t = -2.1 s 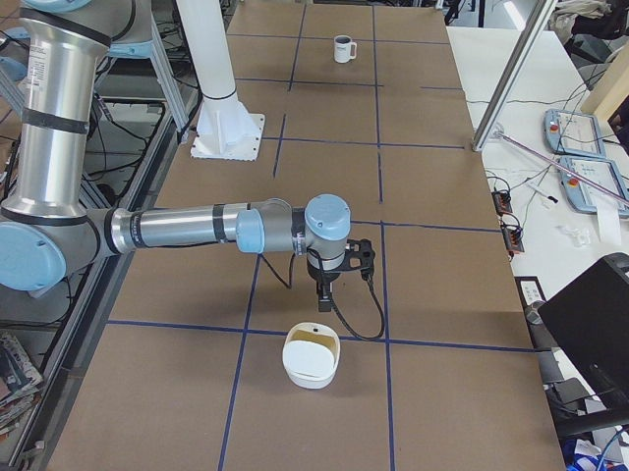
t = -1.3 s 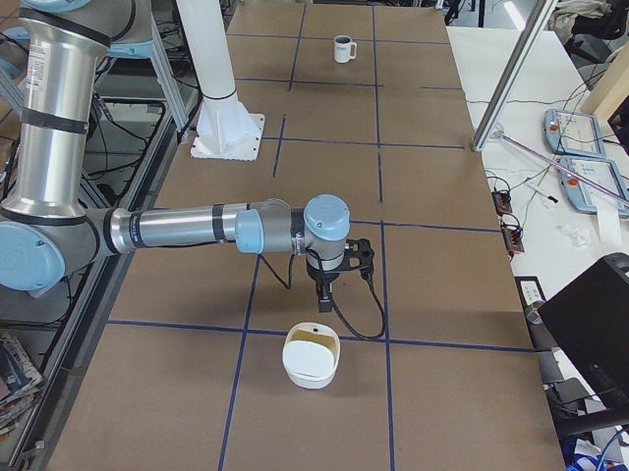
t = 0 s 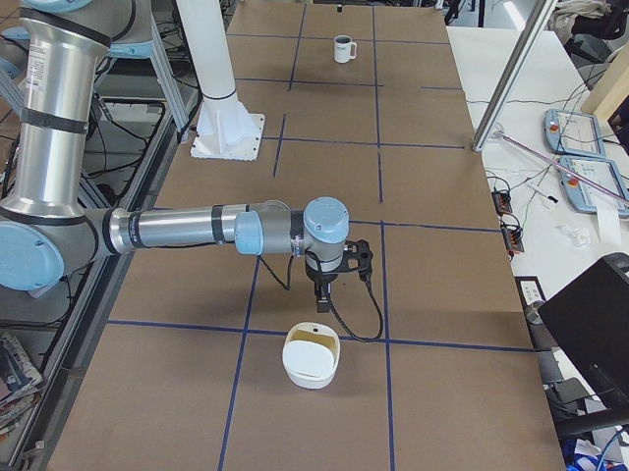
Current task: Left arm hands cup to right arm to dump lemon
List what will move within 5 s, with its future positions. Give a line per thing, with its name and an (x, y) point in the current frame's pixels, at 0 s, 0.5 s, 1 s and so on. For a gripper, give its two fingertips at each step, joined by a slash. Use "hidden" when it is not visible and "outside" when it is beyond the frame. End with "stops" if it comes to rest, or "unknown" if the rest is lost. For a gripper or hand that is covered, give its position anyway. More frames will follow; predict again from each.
white mug: (344, 49) (344, 49) (344, 49) (347, 51) (354, 54) (361, 59) (366, 71) (372, 84) (374, 95) (370, 100) (358, 104)
robot's left gripper: (342, 7)/(339, 14) (345, 23)/(342, 30) (345, 33)/(342, 40) (343, 43)/(341, 46) (349, 42)/(349, 42) (358, 52)/(358, 52) (361, 65)/(361, 65) (363, 76)/(363, 77) (373, 86)/(373, 86) (366, 90)/(366, 91) (351, 94)/(351, 95)
robot's right gripper: (320, 274)/(322, 306) (319, 272)/(322, 305) (319, 271)/(322, 303) (319, 269)/(322, 300) (331, 230)/(341, 256) (343, 184)/(354, 205) (340, 153)/(351, 171) (338, 126)/(350, 142) (329, 104)/(340, 118) (329, 99)/(339, 113) (334, 100)/(343, 113)

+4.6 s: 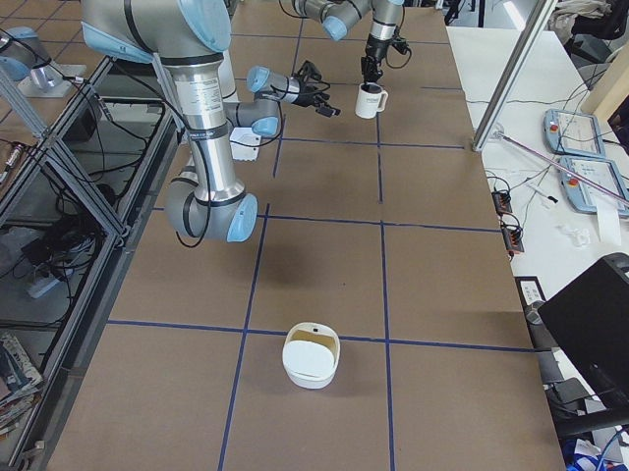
white mug: (370, 101) (356, 105) (346, 107) (341, 107) (337, 107) (338, 110) (341, 125) (345, 144) (349, 162) (336, 204) (323, 246)
robot's left gripper: (364, 91)/(365, 91) (349, 95)/(349, 96) (340, 96)/(340, 97) (335, 97)/(336, 97) (332, 96)/(332, 97) (328, 91)/(330, 94) (336, 73)/(344, 80) (340, 74)/(348, 81) stops
robot's right gripper: (330, 99)/(339, 113) (334, 100)/(343, 113) (334, 100)/(343, 114) (334, 102)/(344, 115) (335, 104)/(344, 116) (336, 107)/(344, 118) (337, 114)/(345, 125) (346, 136)/(353, 149) (350, 155)/(354, 176) (341, 205)/(344, 230) (325, 250)/(327, 279)

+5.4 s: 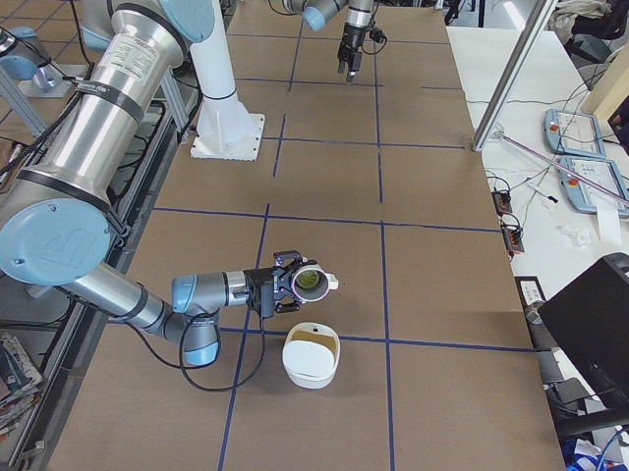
white mug: (312, 282) (316, 286) (321, 291) (324, 295) (317, 301) (313, 304) (326, 295) (345, 274) (369, 237) (384, 203) (384, 174)
robot's right gripper: (318, 264)/(317, 293) (326, 274)/(321, 297) (336, 284)/(329, 298) (333, 296)/(326, 298) (321, 310)/(315, 302) (320, 310)/(313, 299) (331, 303)/(323, 295) (356, 278)/(346, 279) (385, 234)/(373, 244) (401, 189)/(389, 212) (394, 165)/(390, 191)

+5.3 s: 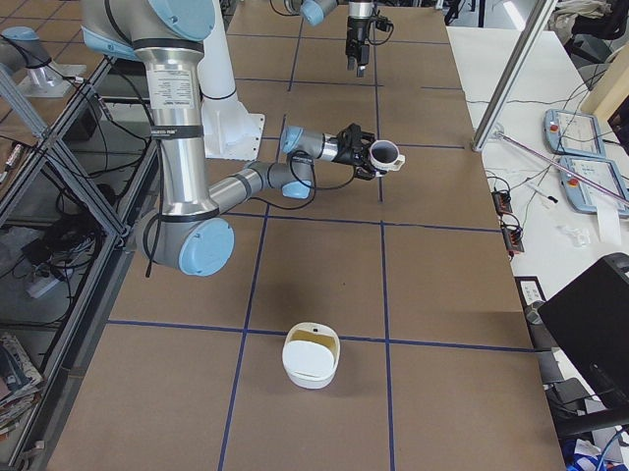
white mug: (384, 157) (374, 145) (364, 134) (356, 124) (356, 123) (356, 122) (356, 121) (356, 120) (355, 113) (354, 94) (352, 74)
robot's left gripper: (351, 71)/(360, 77) (360, 77)/(369, 83) (363, 84)/(373, 92) (354, 96)/(361, 105) (351, 104)/(355, 109) (351, 105)/(355, 110) (352, 107)/(353, 108) (352, 106)/(352, 107) (352, 102)/(352, 102) (360, 80)/(360, 80) (355, 59)/(355, 59)
robot's right gripper: (387, 150)/(387, 173) (372, 128)/(374, 145) (360, 125)/(364, 139) (357, 120)/(360, 132) (357, 119)/(360, 131) (357, 118)/(360, 130) (357, 117)/(361, 129) (354, 118)/(358, 131) (352, 123)/(356, 135) (351, 127)/(355, 140) (352, 130)/(356, 143)

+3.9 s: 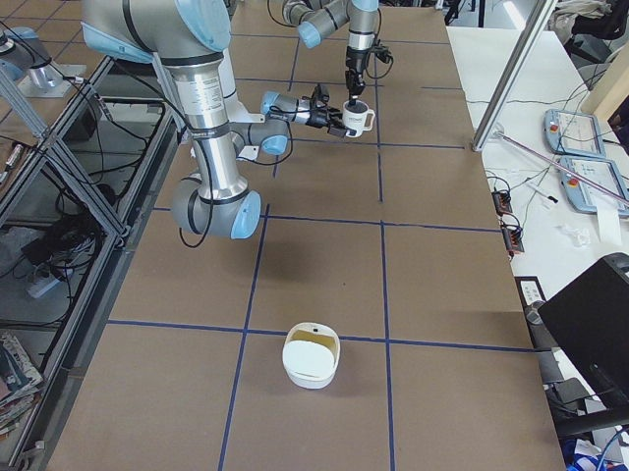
white mug: (356, 119) (354, 99) (352, 80) (351, 61) (354, 47) (353, 44) (350, 47) (346, 49) stops
robot's left gripper: (352, 105)/(352, 105) (358, 87)/(359, 87) (357, 65)/(358, 65) (347, 48)/(347, 48) (352, 33)/(352, 33) (355, 35)/(355, 35) (346, 37)/(346, 37) (342, 42)/(342, 43) (342, 40)/(342, 44) (350, 23)/(350, 30) (356, 3)/(354, 11)
robot's right gripper: (352, 121)/(356, 134) (351, 127)/(355, 139) (351, 130)/(355, 142) (354, 138)/(359, 151) (361, 153)/(367, 168) (369, 170)/(375, 188) (371, 172)/(377, 193) (374, 177)/(380, 200) (373, 182)/(379, 206) (367, 200)/(372, 226) (322, 252)/(326, 282)

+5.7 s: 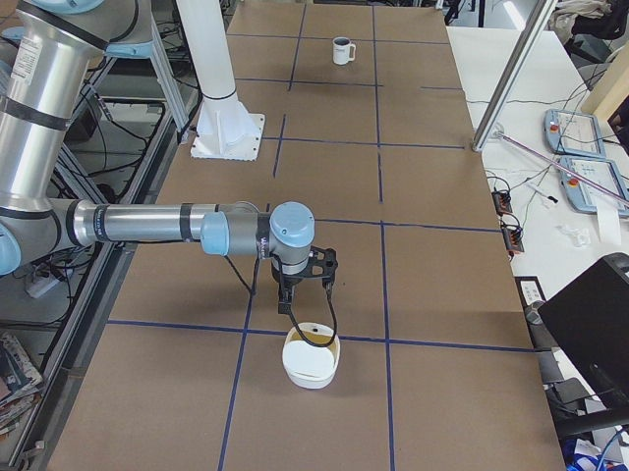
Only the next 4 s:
robot's left gripper: outside/(352, 2) outside outside/(345, 0) outside/(343, 2) outside/(343, 2) outside/(342, 2) stops
robot's right gripper: (289, 275)/(285, 307) (292, 277)/(287, 309) (293, 278)/(288, 311) (295, 279)/(290, 311) (301, 276)/(298, 309) (307, 274)/(305, 307) (314, 277)/(312, 309) stops

